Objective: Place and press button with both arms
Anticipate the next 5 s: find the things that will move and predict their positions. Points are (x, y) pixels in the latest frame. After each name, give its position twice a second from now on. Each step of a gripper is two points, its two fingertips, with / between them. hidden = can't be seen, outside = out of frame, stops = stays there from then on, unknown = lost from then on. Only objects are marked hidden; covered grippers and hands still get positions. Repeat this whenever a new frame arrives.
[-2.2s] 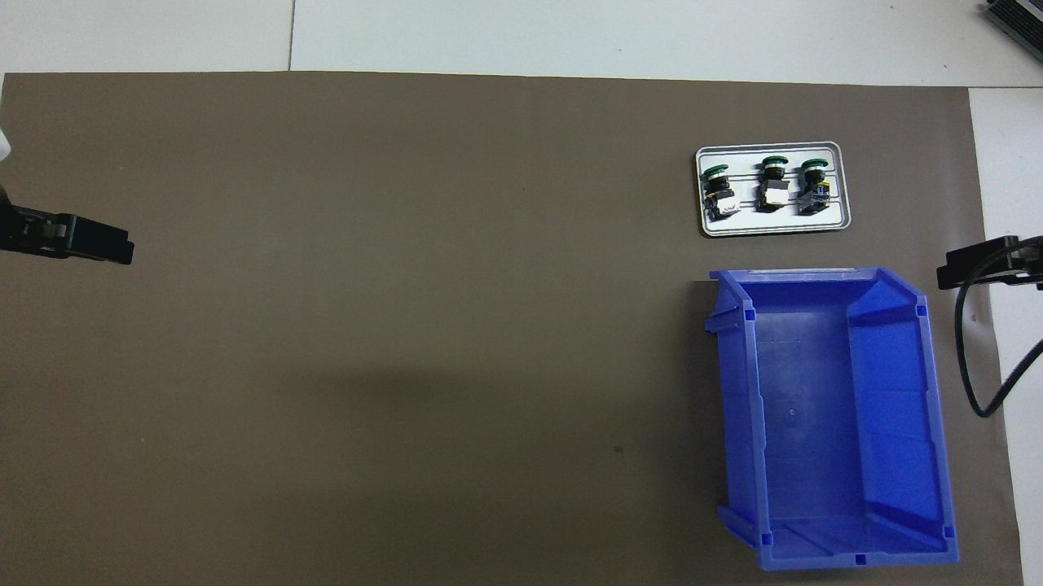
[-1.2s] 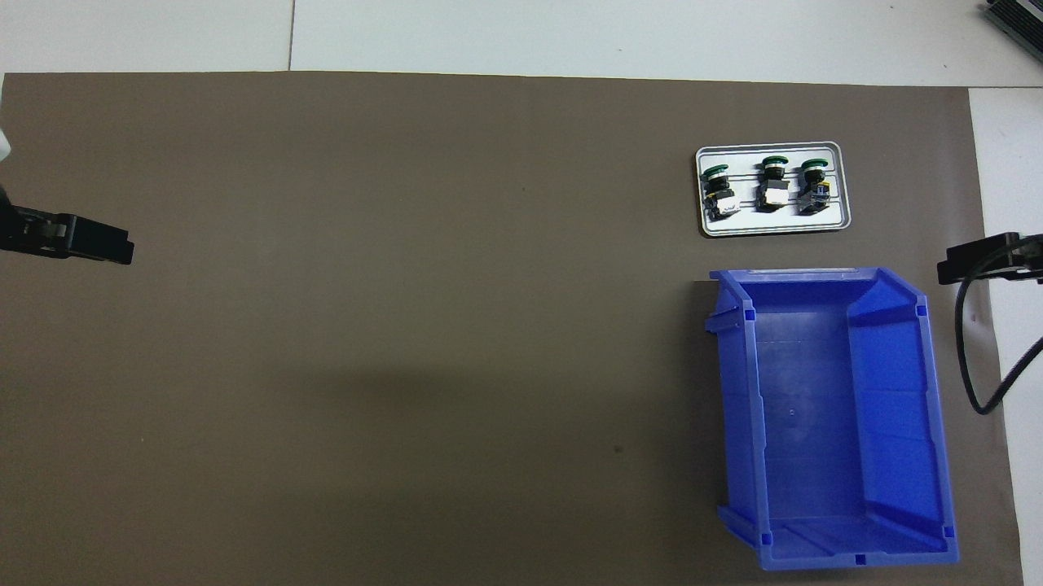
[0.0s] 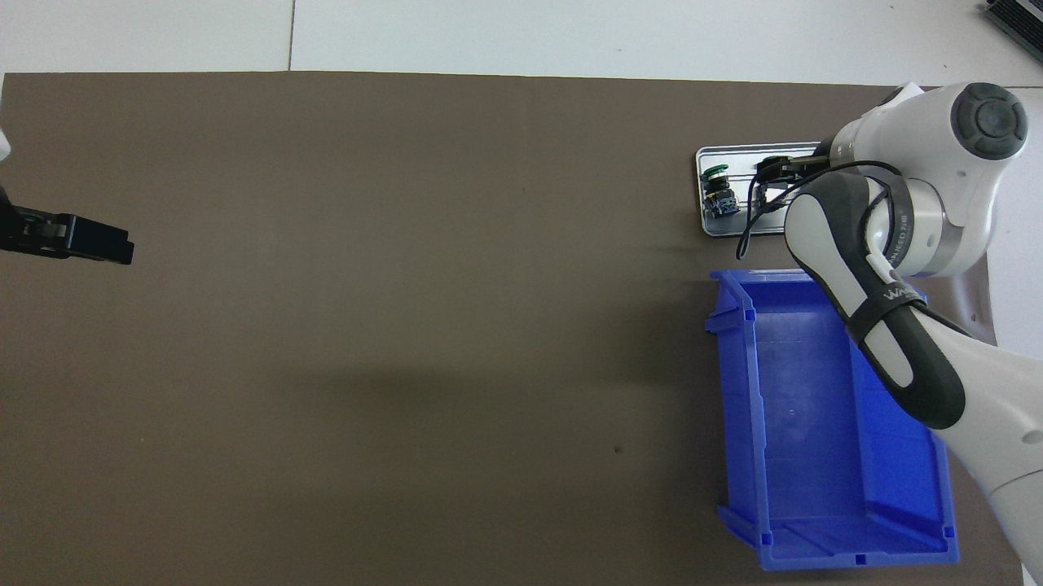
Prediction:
green push button: (772, 182) (772, 182) (775, 172) (751, 165) (652, 214) (553, 263) (481, 300) hidden hidden hidden (466, 319)
robot's left gripper: (122, 257)/(28, 248) (122, 257)/(28, 248) (122, 257)/(28, 248) (122, 257)/(28, 248) (122, 257)/(28, 248) (122, 257)/(28, 248) (122, 257)/(28, 248) (133, 244)/(39, 234) (164, 248)/(82, 222) (256, 291)/(213, 241) (415, 319)/(396, 270)
robot's right gripper: (822, 177)/(764, 178) (799, 183)/(748, 185) (782, 189)/(757, 192) (785, 160)/(760, 153) (696, 165)/(679, 140) (517, 265)/(512, 237) (457, 325)/(454, 300) (461, 333)/(458, 307) (468, 331)/(455, 274) (590, 279)/(557, 217) (771, 275)/(704, 240)

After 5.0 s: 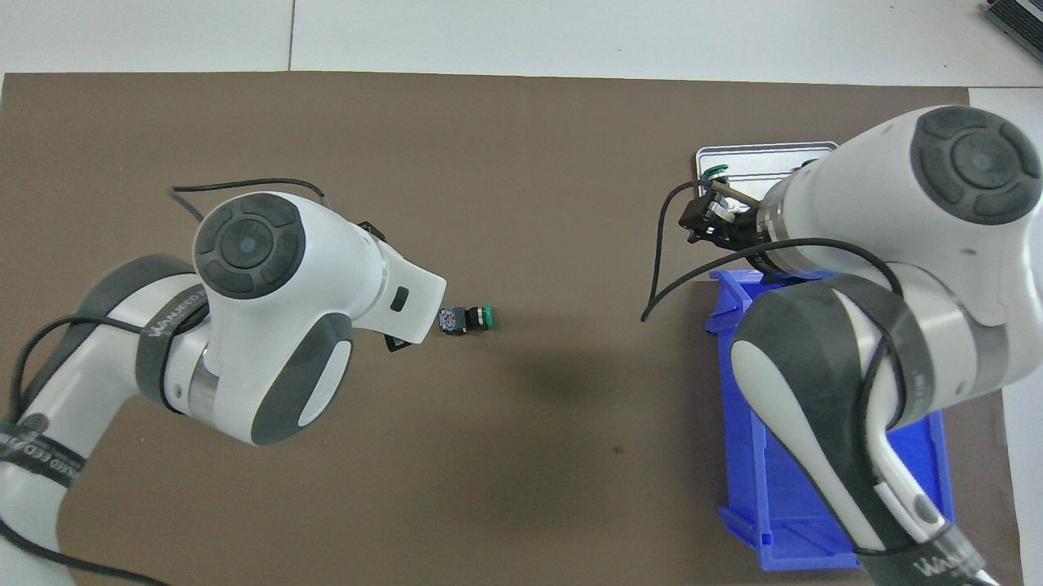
green push button: (466, 319) hidden hidden hidden hidden hidden (394, 274) (404, 291) (426, 304) (436, 316) (438, 322)
robot's left gripper: (411, 319)/(392, 269) (472, 325)/(460, 280) (490, 331)/(480, 288) (494, 326)/(485, 292) (489, 311)/(480, 289) (450, 278)/(436, 256) (410, 284)/(398, 263) (413, 293)/(401, 271) (441, 311)/(428, 287) (448, 329)/(437, 306) (448, 330)/(435, 306)
robot's right gripper: (763, 274)/(697, 237) (931, 273)/(855, 260) (994, 264)/(910, 252) outside/(962, 249) (1038, 263)/(942, 257) (1041, 266)/(946, 264) stops

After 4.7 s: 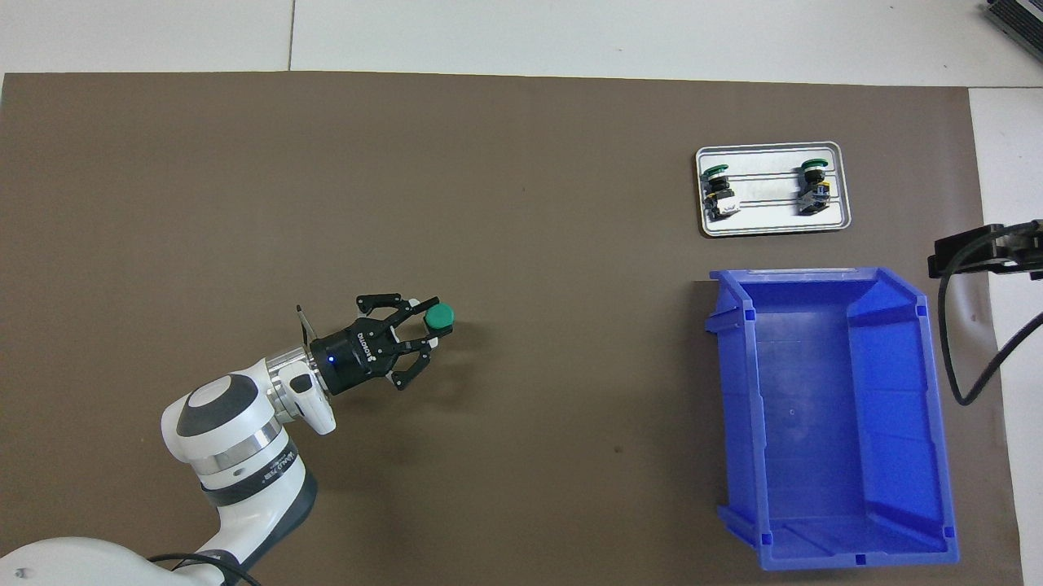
robot's left gripper: (448, 325)/(436, 301) (448, 331)/(435, 308) (446, 333)/(433, 310) (441, 335)/(426, 308) (435, 350)/(405, 300) (432, 343)/(402, 296) (384, 325)/(354, 277) (346, 303)/(321, 259) (386, 313)/(359, 282) (402, 320)/(401, 320) (417, 324)/(417, 323)

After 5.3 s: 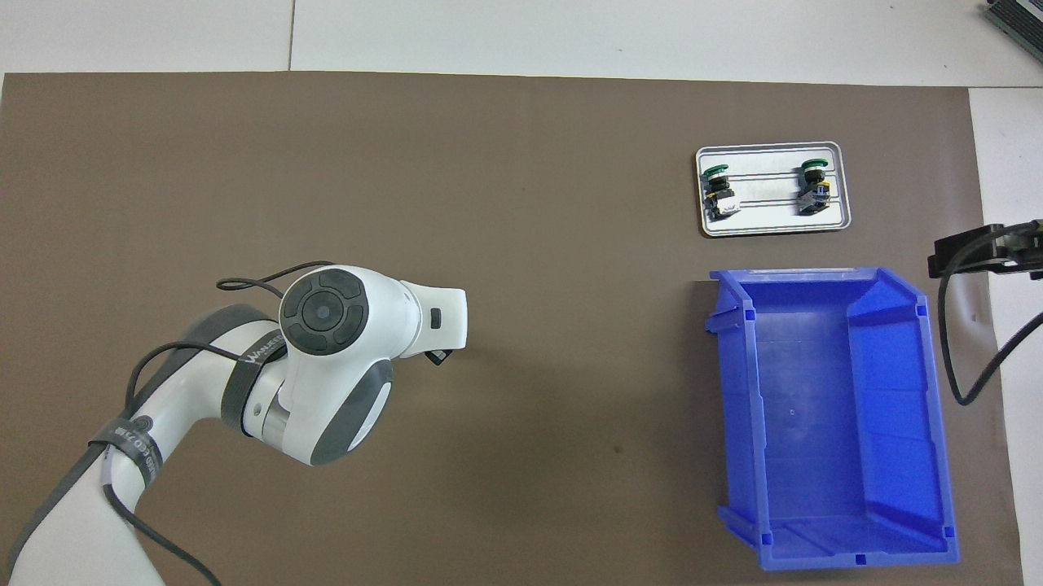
robot's left gripper: (427, 326)/(427, 326) (426, 324)/(426, 324) (414, 311)/(390, 290) (328, 312)/(265, 290) (209, 287)/(132, 285) (120, 242)/(25, 243) (114, 263)/(17, 264) (111, 259)/(13, 259) (99, 244)/outside (85, 246)/outside (95, 268)/outside
robot's right gripper: (1034, 267)/(938, 267) (1034, 267)/(938, 267) (1034, 267)/(938, 267) (1034, 267)/(938, 267) (1034, 267)/(938, 267) (1034, 267)/(938, 267) (1034, 267)/(938, 267) (1034, 267)/(938, 267) (1034, 267)/(938, 267) (1034, 276)/(939, 275) (931, 253)/(842, 247)

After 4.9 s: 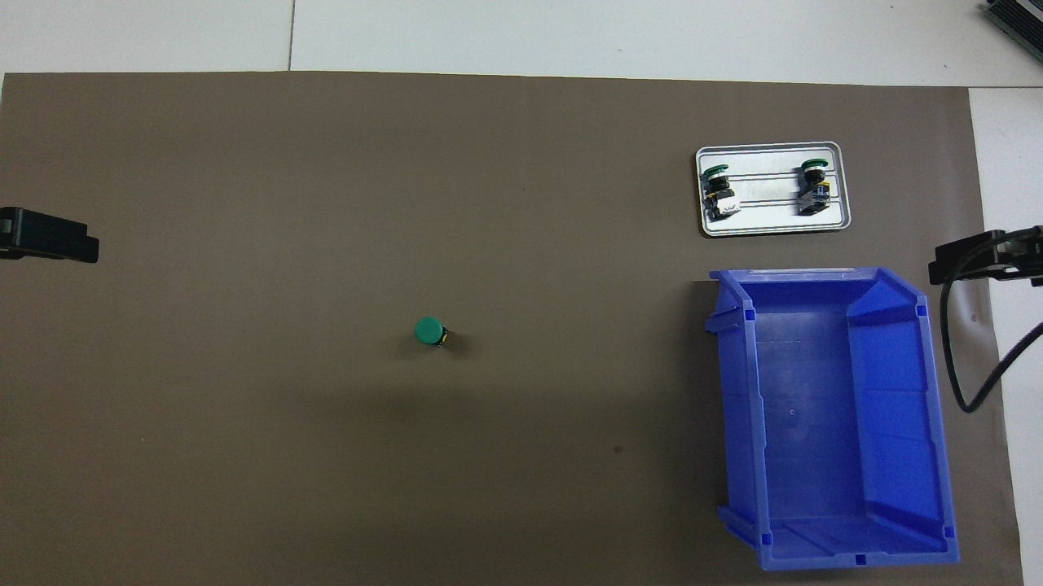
green push button: (432, 332) (432, 332) hidden hidden hidden hidden hidden hidden hidden (864, 228) (872, 230)
robot's right gripper: (983, 257)/(892, 254) (689, 284)/(610, 268) (503, 333)/(445, 303) (474, 343)/(420, 319) (474, 338)/(419, 319) (467, 336)/(427, 323) (465, 335)/(429, 323) (459, 331)/(434, 323) (531, 279)/(501, 271) (796, 216)/(759, 213) (873, 249)/(842, 251)

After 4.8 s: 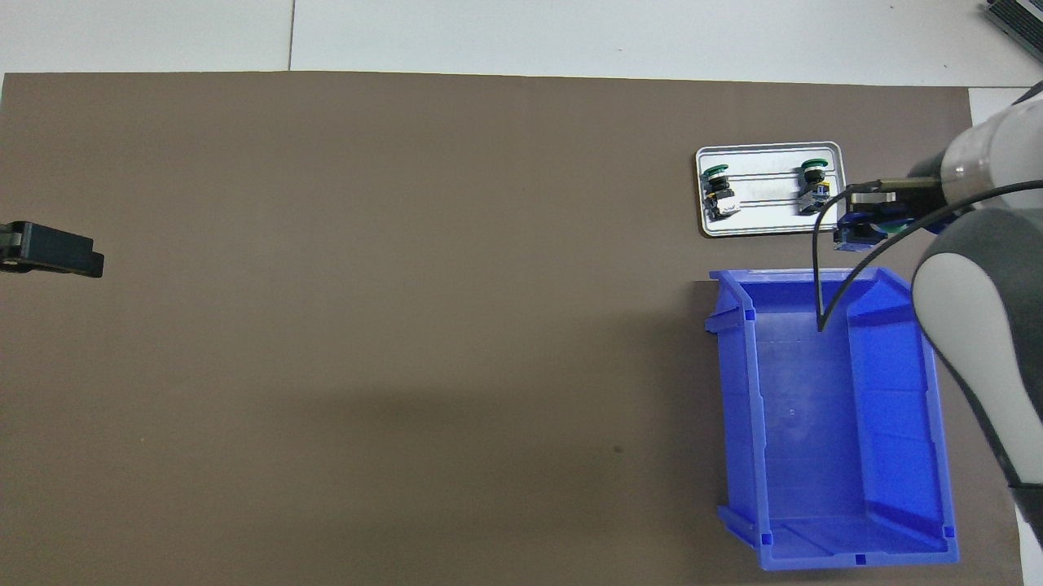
green push button: (872, 230) hidden hidden (792, 340) stops
robot's right gripper: (898, 224)/(864, 224) (826, 295)/(798, 296) (807, 328)/(780, 330) (842, 305)/(787, 309) (935, 262)/(858, 260) (1010, 262)/(917, 254) (998, 265)/(907, 258) (1032, 262)/(935, 257) (1017, 271)/(922, 269) (1034, 285)/(937, 284) outside/(948, 279)

